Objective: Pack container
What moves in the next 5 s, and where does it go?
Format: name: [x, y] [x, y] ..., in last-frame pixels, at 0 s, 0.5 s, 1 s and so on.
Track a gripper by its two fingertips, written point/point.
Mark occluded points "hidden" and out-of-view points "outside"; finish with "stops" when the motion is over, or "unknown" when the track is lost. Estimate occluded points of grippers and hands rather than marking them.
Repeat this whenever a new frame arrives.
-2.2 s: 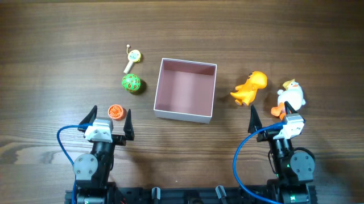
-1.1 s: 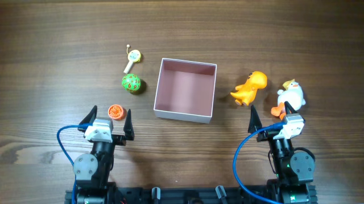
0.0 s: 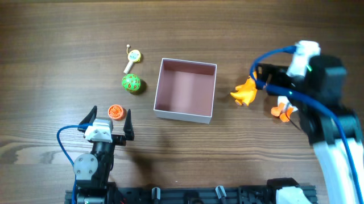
orange toy dinosaur: [250, 88] [250, 88] [250, 88] [253, 90] [224, 66] [190, 97] [200, 100] [205, 101] [203, 97] [200, 93] [203, 95]
robot's right gripper: [259, 65]/[291, 68] [243, 82]/[261, 91] [248, 82]/[267, 91] [254, 90]/[255, 90] [231, 68]/[231, 68] [190, 94]/[191, 94] [200, 101]/[201, 100] [205, 95]/[205, 95] [206, 90]/[207, 89] [199, 91]/[200, 91] [200, 94]/[201, 93]

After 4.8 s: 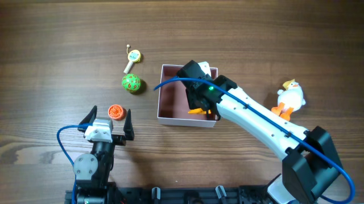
white box with pink interior: [188, 96] [189, 95] [198, 97] stops
orange toy dinosaur: [202, 96] [205, 94] [213, 94] stops
white plush duck: [289, 100] [289, 100] [289, 100] [289, 100] [289, 100] [289, 100] [291, 101] [293, 103] [293, 103] [292, 103] [279, 97]
robot's right gripper: [201, 95]/[202, 94] [208, 94]/[208, 94] [202, 97]/[220, 93] [248, 76]/[275, 81] [291, 81]/[316, 96] [275, 91]/[298, 106] [274, 95]/[298, 109] [282, 92]/[307, 107] [285, 95]/[308, 111] [286, 97]/[300, 106] [281, 95]/[282, 96]

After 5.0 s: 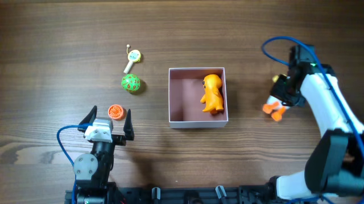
white plush duck: [279, 97] [226, 87] [187, 84] [184, 87] [184, 91] [185, 93] [188, 93] stops
robot's left gripper: [97, 106]/[128, 110] [97, 106]/[128, 110] [97, 106]/[128, 110] [97, 106]/[128, 110] [97, 106]/[128, 110] [97, 106]/[128, 110] [97, 106]/[128, 110] [97, 106]/[128, 110] [97, 106]/[128, 110] [107, 105]/[137, 113] [105, 71]/[134, 68]
robot's right gripper: [281, 95]/[282, 96] [236, 70]/[236, 70] [189, 88]/[190, 88] [188, 89]/[188, 89] [187, 93]/[188, 93] [182, 94]/[193, 94] [188, 93]/[201, 93] [259, 69]/[288, 82] stops

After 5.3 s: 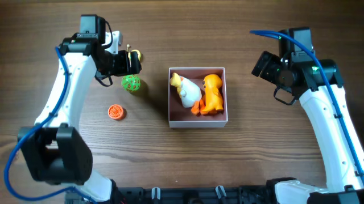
green ball with red markings: [131, 83] [130, 81] [130, 79] [130, 77] [180, 81] [202, 104] [199, 108] [198, 110] [188, 111] [182, 113] [183, 113]
robot's left gripper: [115, 71]/[141, 68] [114, 77]/[139, 74] [126, 83]/[138, 82] [128, 76]/[132, 75] [177, 75]/[181, 77] [206, 100]/[210, 103] [203, 102]/[207, 104] [195, 105]/[208, 113] [193, 101]/[212, 114] [168, 92]/[196, 105] [77, 107]/[106, 91]

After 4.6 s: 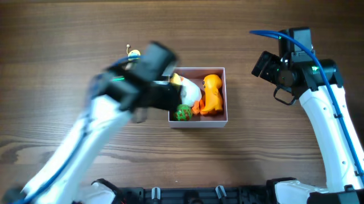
small round orange toy: hidden [116, 112] [116, 112] [116, 112] [116, 112] [116, 112] [116, 112] [116, 112] [117, 112] [118, 94] hidden
robot's left gripper: [143, 90]/[175, 98] [83, 113]/[111, 98] [98, 115]/[123, 104] [101, 115]/[126, 106] [103, 115]/[126, 107] [106, 113]/[131, 106] [107, 114]/[130, 108] [110, 116]/[128, 112] [113, 116]/[126, 113] [110, 96]/[123, 92] [152, 94]/[166, 93]

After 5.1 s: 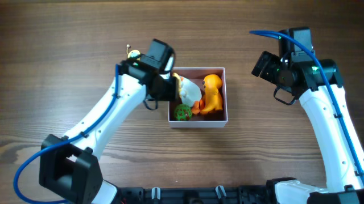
robot's left gripper: [164, 94]/[178, 95] [198, 100]/[214, 107] [178, 78]/[199, 84] [132, 72]/[161, 71] [127, 70]/[159, 69] [127, 69]/[160, 68] [126, 68]/[158, 67] [113, 65]/[142, 63] [111, 59]/[136, 64] [124, 64]/[140, 70] [129, 67]/[135, 69]

